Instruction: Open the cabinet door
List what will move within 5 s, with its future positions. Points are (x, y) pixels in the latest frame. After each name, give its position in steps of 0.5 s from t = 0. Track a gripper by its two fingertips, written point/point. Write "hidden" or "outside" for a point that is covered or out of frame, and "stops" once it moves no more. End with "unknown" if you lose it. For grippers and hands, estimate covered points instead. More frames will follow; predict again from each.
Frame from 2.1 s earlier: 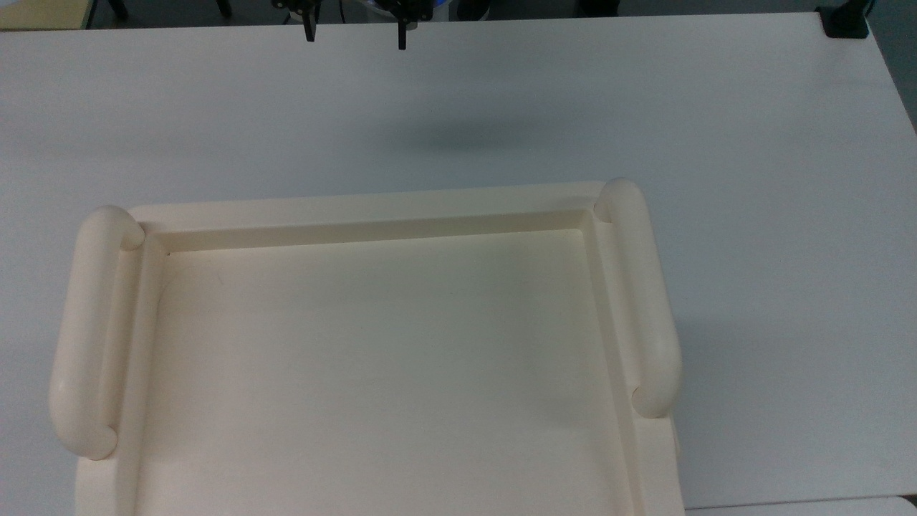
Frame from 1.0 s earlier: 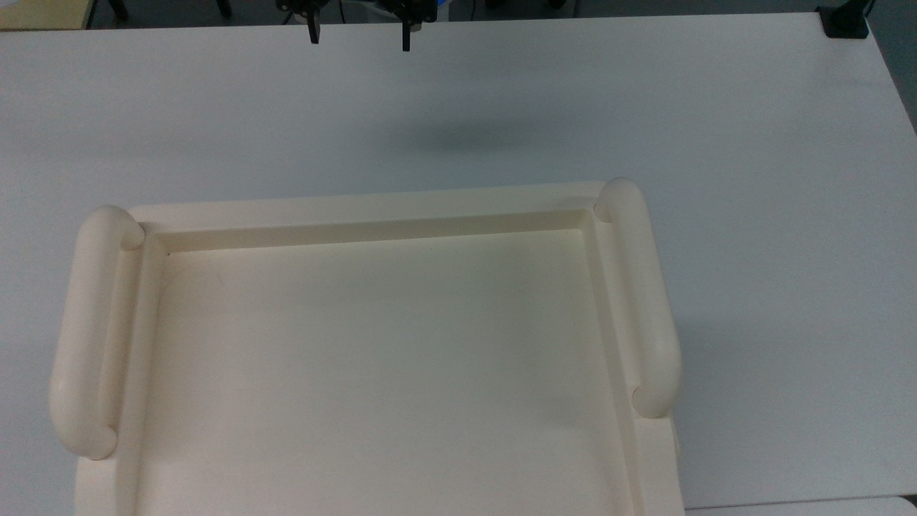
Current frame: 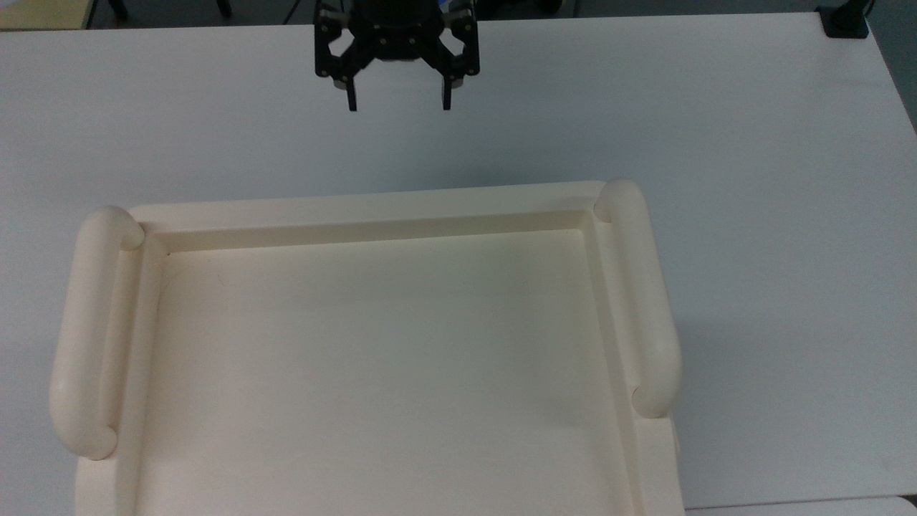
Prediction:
gripper: (357, 105)/(441, 106) (410, 168)/(501, 162) (440, 209)/(537, 202) (454, 232)/(548, 224) (469, 242)/(538, 236) (490, 249)/(548, 243) (498, 251)/(539, 248) (513, 250)/(527, 249) (506, 224)/(520, 223) (446, 166)/(489, 166) (397, 83)/(490, 87)

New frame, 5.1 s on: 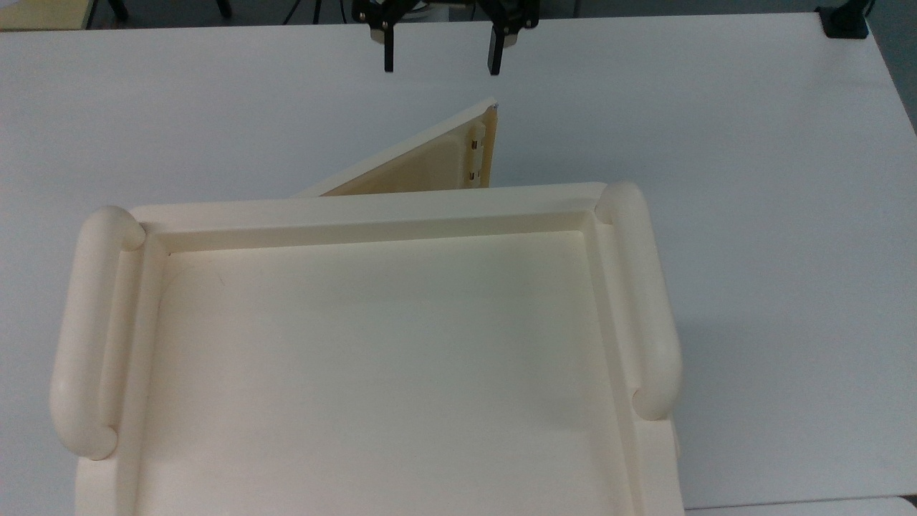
cream cabinet door: (368, 212) (368, 212) (368, 212) (368, 212) (367, 211) (293, 172) (229, 155) (227, 156) (234, 156) (203, 159) (192, 162)
gripper: (394, 67)/(490, 72) (408, 34)/(517, 35) (449, 73)/(558, 70) (475, 141)/(578, 134) (460, 155)/(559, 149) (347, 124)/(441, 125) (308, 99)/(400, 101) (303, 95)/(391, 98) (283, 81)/(369, 84) (289, 76)/(372, 79) (315, 82)/(396, 85)

